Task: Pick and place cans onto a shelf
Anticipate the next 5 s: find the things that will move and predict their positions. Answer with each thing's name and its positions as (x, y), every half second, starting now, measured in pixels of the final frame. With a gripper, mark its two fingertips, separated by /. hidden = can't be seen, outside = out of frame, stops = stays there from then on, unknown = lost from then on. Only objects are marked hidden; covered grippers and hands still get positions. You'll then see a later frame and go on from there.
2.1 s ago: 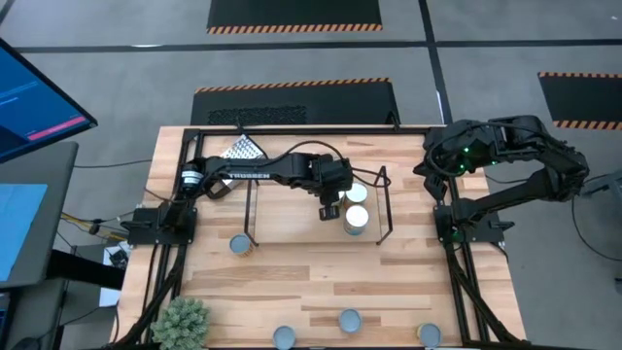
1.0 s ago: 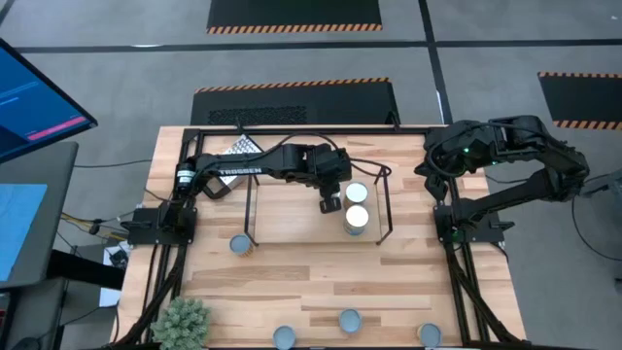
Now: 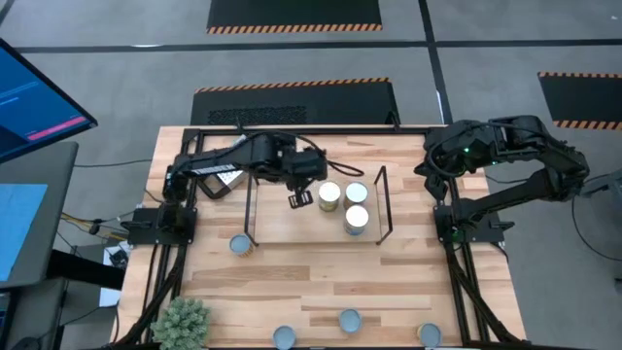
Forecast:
robot's left gripper: (300, 169)/(302, 173) (288, 169)/(290, 174) (278, 192)/(279, 198) (252, 225)/(254, 230) (224, 242)/(226, 246) (226, 247)/(228, 250) (221, 236)/(226, 240) (222, 237)/(231, 242) (226, 242)/(235, 246) (232, 247)/(233, 247) (221, 253)/(221, 253)
robot's right gripper: (412, 173)/(414, 170) (411, 173)/(412, 169) (404, 177)/(406, 174) (411, 178)/(413, 175) (410, 178)/(412, 175) (408, 178)/(410, 174) (406, 178)/(407, 175) (404, 185)/(406, 181) (405, 189)/(406, 186) stops

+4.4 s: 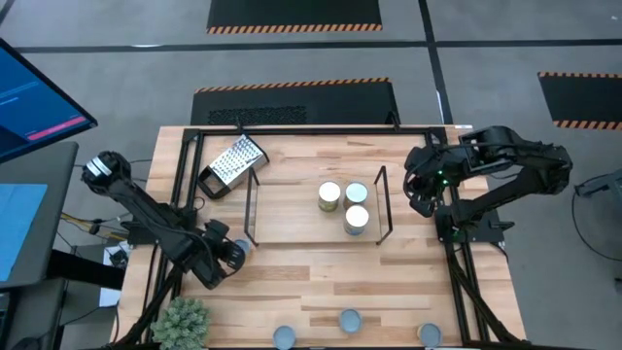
orange can with blue lid: (239, 249) (248, 245) (258, 242) (270, 219) (285, 183) (291, 192) (299, 196) stops
robot's left gripper: (232, 246)/(234, 247) (223, 248)/(223, 248) (235, 253)/(235, 253) (279, 194)/(279, 194) (280, 171)/(280, 171) (292, 183)/(292, 183) (298, 186)/(298, 186) (300, 184)/(300, 184) (299, 183)/(300, 185) (304, 178)/(305, 181) (298, 246)/(298, 249)

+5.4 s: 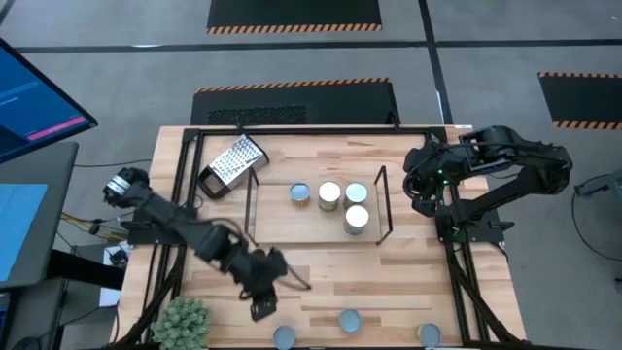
small can with blue lid: (284, 337) (284, 337) hidden hidden hidden hidden hidden hidden (292, 265) stops
robot's left gripper: (277, 296)/(278, 300) (285, 329)/(287, 336) (277, 330)/(282, 339) (275, 331)/(281, 339) (283, 325)/(283, 326) (274, 298)/(274, 298) (286, 265)/(286, 265) (295, 253)/(295, 258) (322, 217)/(319, 224) (298, 182)/(297, 189) (274, 154)/(275, 163)
robot's right gripper: (403, 189)/(404, 185) (403, 192)/(404, 187) (405, 198)/(405, 194) (406, 203)/(406, 199) (406, 203)/(406, 199) (409, 207)/(409, 203) (414, 222)/(415, 218) (421, 235)/(422, 231) (436, 250)/(438, 247) (440, 289)/(443, 286) (435, 323)/(439, 315)

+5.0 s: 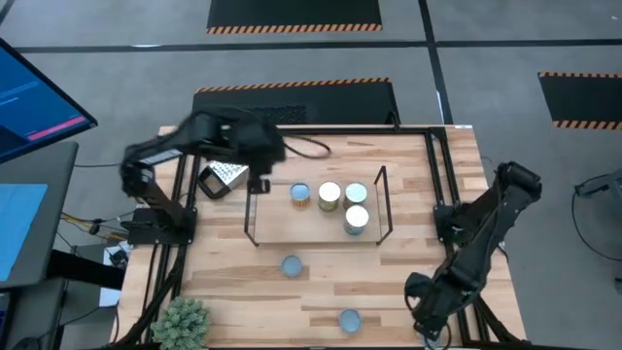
yellow can with blue lid: (429, 334) hidden hidden hidden hidden hidden hidden (283, 218) (282, 220) hidden hidden
robot's left gripper: (274, 154)/(275, 163) (258, 149)/(259, 157) (256, 158)/(257, 166) (248, 153)/(249, 161) (235, 148)/(238, 156) (217, 142)/(220, 150) (224, 144)/(227, 151) (228, 145)/(231, 152) (227, 141)/(231, 149) stops
robot's right gripper: (435, 323)/(439, 315) (433, 332)/(435, 316) (429, 333)/(430, 319) (423, 326)/(423, 316) (414, 298)/(414, 297) (377, 268)/(377, 268) (309, 195)/(309, 195) (293, 206)/(293, 206) (290, 222)/(290, 222) (292, 223)/(293, 221) (284, 222)/(287, 218)

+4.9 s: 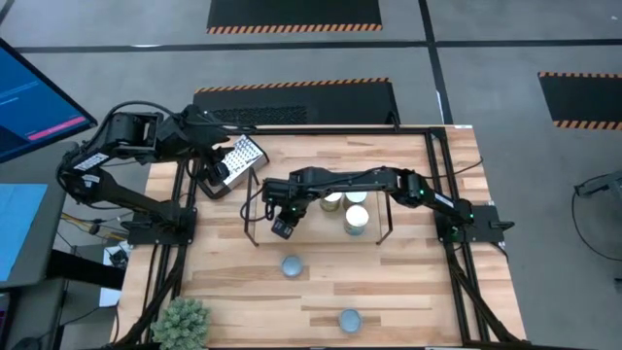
robot's left gripper: (230, 140)/(234, 147) (230, 140)/(233, 148) (230, 140)/(233, 148) (230, 140)/(233, 148) (230, 140)/(233, 148) (233, 149)/(236, 157) (258, 179)/(259, 187) (274, 207)/(275, 214) (278, 225)/(278, 232) (271, 232)/(271, 236) (276, 229)/(276, 229)
robot's right gripper: (286, 223)/(289, 219) (282, 224)/(282, 219) (295, 222)/(295, 222) (295, 221)/(295, 220) (283, 214)/(283, 213) (290, 194)/(290, 192) (351, 158)/(352, 156) (366, 155)/(367, 153) (367, 149)/(368, 147) stops

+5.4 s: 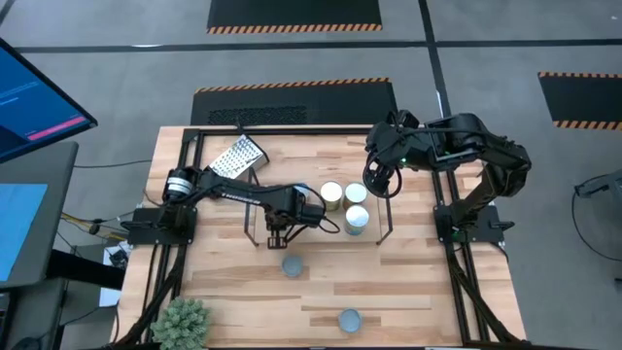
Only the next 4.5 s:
robot's left gripper: (274, 221)/(274, 221) (272, 212)/(272, 212) (271, 209)/(271, 209) (283, 230)/(283, 230) (285, 259)/(285, 261) (293, 269)/(288, 279) (293, 271)/(288, 279) (293, 274)/(288, 283) (290, 264)/(287, 274) (289, 264)/(287, 271)
robot's right gripper: (367, 150)/(368, 148) (367, 150)/(368, 148) (367, 150)/(368, 148) (361, 158)/(362, 156) (357, 180)/(358, 179) (357, 198)/(358, 196) (357, 205)/(357, 202) stops

